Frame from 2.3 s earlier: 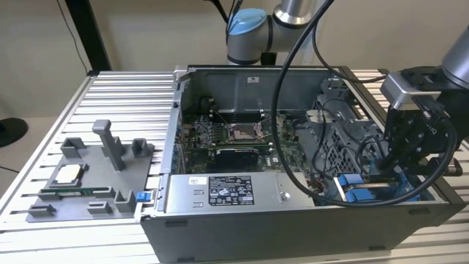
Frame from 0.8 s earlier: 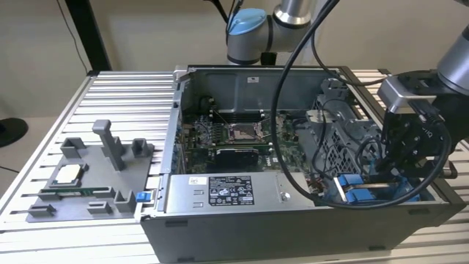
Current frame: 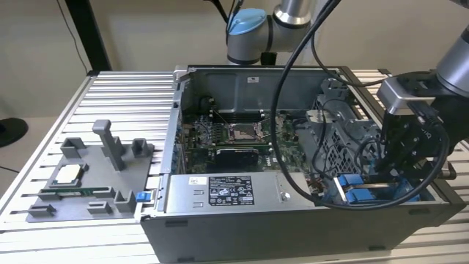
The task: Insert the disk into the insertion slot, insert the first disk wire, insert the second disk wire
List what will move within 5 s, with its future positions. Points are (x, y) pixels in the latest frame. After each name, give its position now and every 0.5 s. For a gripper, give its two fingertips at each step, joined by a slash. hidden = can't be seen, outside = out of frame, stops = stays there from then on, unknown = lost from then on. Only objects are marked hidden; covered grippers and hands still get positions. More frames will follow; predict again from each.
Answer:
gripper: (383, 174)/(383, 174) (386, 170)/(386, 170) (393, 162)/(393, 162) (396, 157)/(396, 157) (400, 157)/(400, 157) (409, 156)/(409, 156) (414, 157)/(414, 157) (414, 158)/(414, 158) (414, 158)/(414, 158) (411, 158)/(411, 158) (403, 133)/(434, 177)

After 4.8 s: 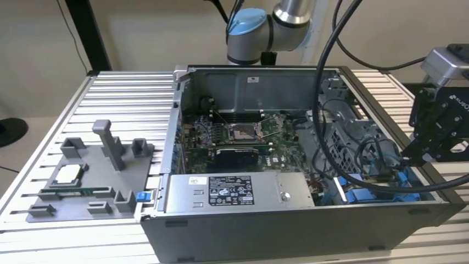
gripper: (411, 158)/(411, 158) (403, 133)/(435, 177) (402, 134)/(433, 178) (401, 133)/(430, 177) (399, 130)/(426, 175) (401, 139)/(415, 164) (403, 152)/(403, 152) (402, 149)/(402, 149) (398, 146)/(398, 146) (390, 147)/(390, 147) (387, 145)/(387, 145)

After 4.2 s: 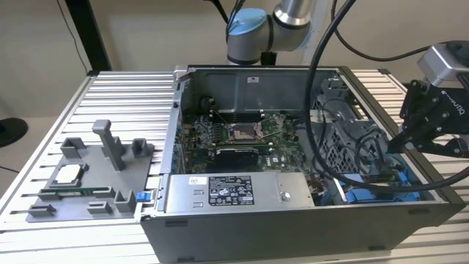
blue disk data cable: (383, 154) (381, 154) (379, 154) (377, 154) (375, 154) (373, 156) (371, 157) stops
gripper: (395, 146)/(395, 146) (388, 147)/(388, 147) (386, 145)/(386, 145) (383, 143)/(383, 143) (379, 145)/(379, 145) (374, 148)/(374, 148) (370, 151)/(370, 151) stops

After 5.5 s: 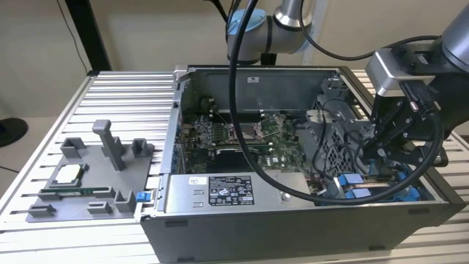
gripper: (371, 152)/(371, 152) (371, 152)/(371, 152) (371, 155)/(371, 155) (372, 158)/(372, 158) (372, 159)/(372, 159) (372, 160)/(372, 160) (371, 160)/(371, 160) (371, 160)/(371, 160) (372, 161)/(372, 161) (373, 164)/(373, 164) (373, 167)/(373, 167)

